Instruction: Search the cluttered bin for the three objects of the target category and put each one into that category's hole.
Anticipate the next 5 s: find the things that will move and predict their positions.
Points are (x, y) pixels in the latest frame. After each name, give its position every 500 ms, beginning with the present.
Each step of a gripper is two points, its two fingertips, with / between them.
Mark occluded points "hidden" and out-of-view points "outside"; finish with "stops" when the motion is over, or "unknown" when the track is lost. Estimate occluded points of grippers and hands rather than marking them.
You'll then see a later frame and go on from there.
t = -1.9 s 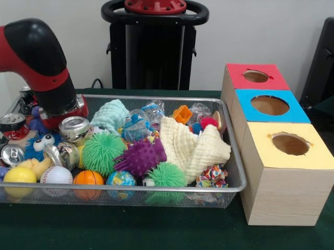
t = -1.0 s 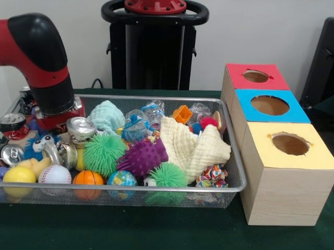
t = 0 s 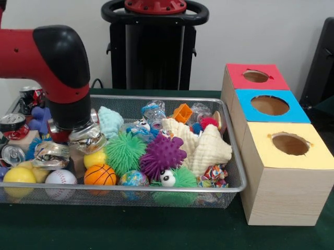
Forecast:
orange striped tiger plush toy: hidden hidden (62, 113) (57, 110) (56, 109) (55, 108) (54, 106) (55, 103) (67, 101) (109, 101) (141, 119)
light blue cloth: (108, 122) (107, 121) (101, 118) (103, 116) (103, 116) (103, 116) (103, 116) (103, 116) (103, 116) (105, 118) (106, 117)
purple spiky rubber toy: (162, 155) (160, 155) (152, 155) stops
crushed silver can: (87, 138) (82, 134) (68, 129) (74, 126) stops
gripper: (90, 153)/(73, 159) (87, 150)/(70, 155) (74, 131)/(57, 133) (67, 117)/(50, 117) (66, 113)/(49, 113) (60, 110)/(55, 110) (59, 109)/(54, 109) (59, 105)/(54, 105) (71, 103)/(66, 103) (115, 104)/(110, 104) (151, 126)/(146, 127)

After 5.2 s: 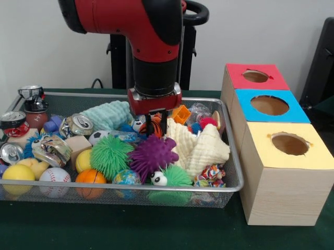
orange striped tiger plush toy: (153, 127) (157, 131) (148, 113) (117, 94) (116, 74) (143, 60) (152, 52) (152, 48) (151, 45) (153, 42) (164, 48)
gripper: (157, 135)/(152, 136) (160, 137)/(155, 138) (150, 119)/(144, 120) (115, 99)/(109, 98) (118, 77)/(113, 77) (149, 62)/(144, 62) (157, 55)/(152, 55) (154, 53)/(149, 52) (153, 49)/(149, 49) (155, 46)/(151, 46) (168, 53)/(164, 53)

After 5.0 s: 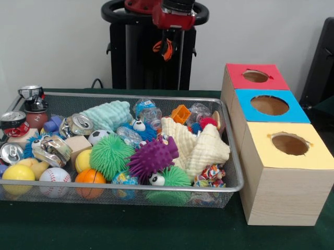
orange striped tiger plush toy: (164, 48) (177, 56) (181, 50) (216, 40) (236, 37) (232, 38) (232, 40) (243, 50) (249, 56) (250, 60) (252, 65)
gripper: (172, 56)/(169, 56) (182, 60)/(178, 59) (188, 49)/(184, 49) (227, 40)/(224, 40) (240, 40)/(237, 40) (229, 41)/(226, 41) (235, 45)/(232, 45) (248, 56)/(245, 56) (251, 61)/(248, 61) (250, 65)/(246, 65) (251, 71)/(248, 71)

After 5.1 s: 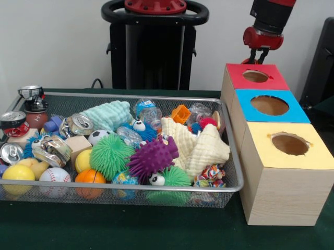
orange striped tiger plush toy: (252, 66) hidden (261, 59) (267, 49) (267, 50) (261, 58) (252, 68) (246, 74) stops
gripper: (251, 70)/(248, 70) (254, 76)/(251, 75) (260, 63)/(257, 63) (268, 51)/(265, 51) (270, 53)/(267, 53) (265, 61)/(261, 61) (251, 75)/(247, 75) (247, 80)/(243, 80) (248, 81)/(244, 81) (248, 81)/(244, 81) (253, 84)/(240, 83)

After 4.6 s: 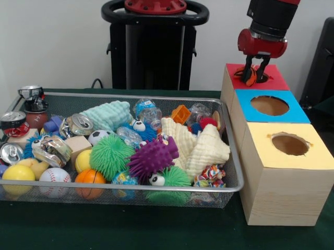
orange striped tiger plush toy: (247, 75) (248, 75) (249, 74) (251, 74) (253, 72) (258, 69) (261, 68) hidden hidden hidden hidden
gripper: (248, 81)/(244, 81) (253, 84)/(240, 83) (253, 84)/(240, 82) (254, 83)/(241, 82) (260, 78)/(247, 78) (266, 69)/(252, 69) (276, 64)/(263, 65) (267, 70)/(253, 71) (255, 78)/(240, 79) (255, 77)/(240, 79) (252, 78)/(236, 81)

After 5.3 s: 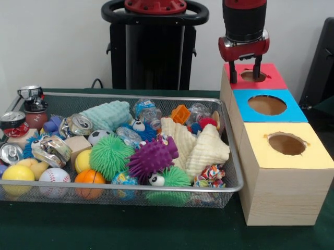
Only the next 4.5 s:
gripper: (250, 78)/(234, 82) (248, 78)/(232, 83) (222, 85)/(206, 90) (179, 76)/(163, 80) (141, 67)/(125, 68) (122, 66)/(107, 66) (126, 82)/(112, 83) (110, 100)/(95, 101) (107, 99)/(92, 100) (107, 98)/(92, 99)

